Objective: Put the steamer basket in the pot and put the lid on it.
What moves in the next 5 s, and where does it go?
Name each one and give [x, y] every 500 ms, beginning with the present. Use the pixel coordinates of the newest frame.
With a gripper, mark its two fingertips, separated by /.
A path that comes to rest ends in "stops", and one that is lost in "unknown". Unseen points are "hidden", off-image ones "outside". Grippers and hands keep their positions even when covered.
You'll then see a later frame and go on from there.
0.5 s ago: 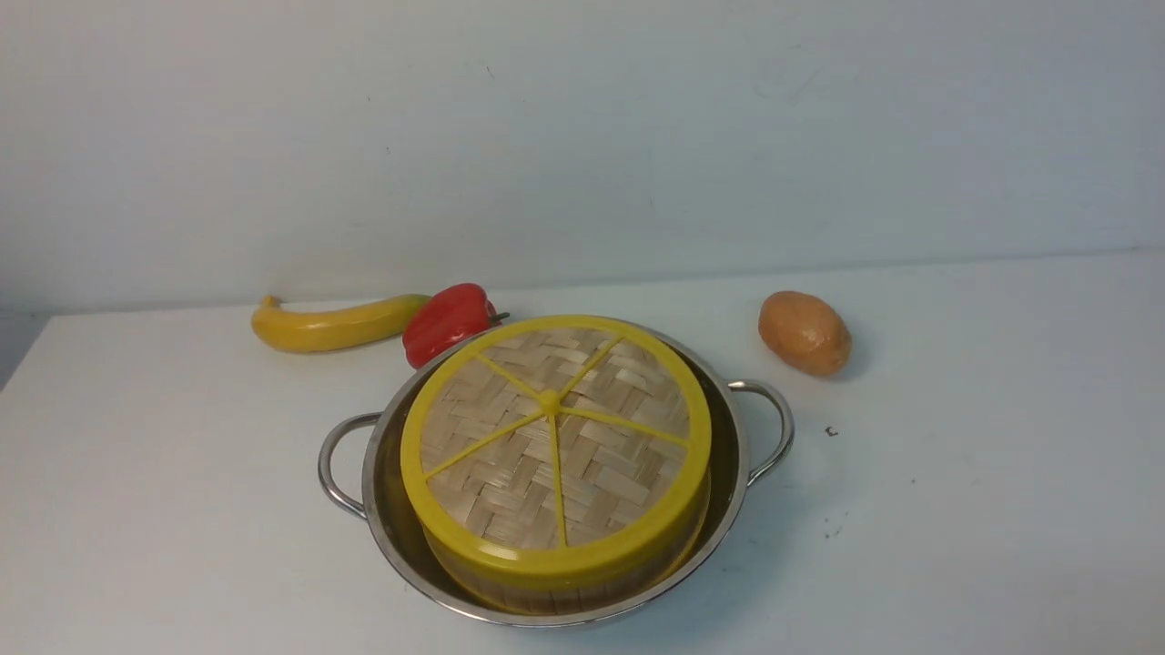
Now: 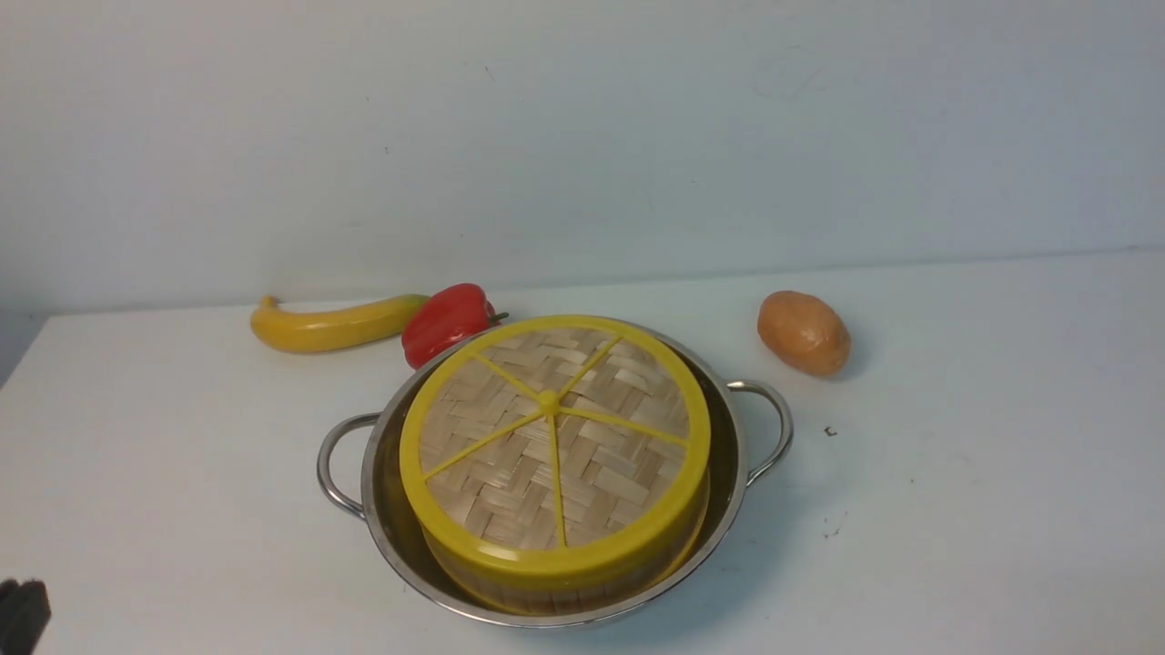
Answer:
robot's left gripper: [30, 592]/[36, 592] outside outside stops

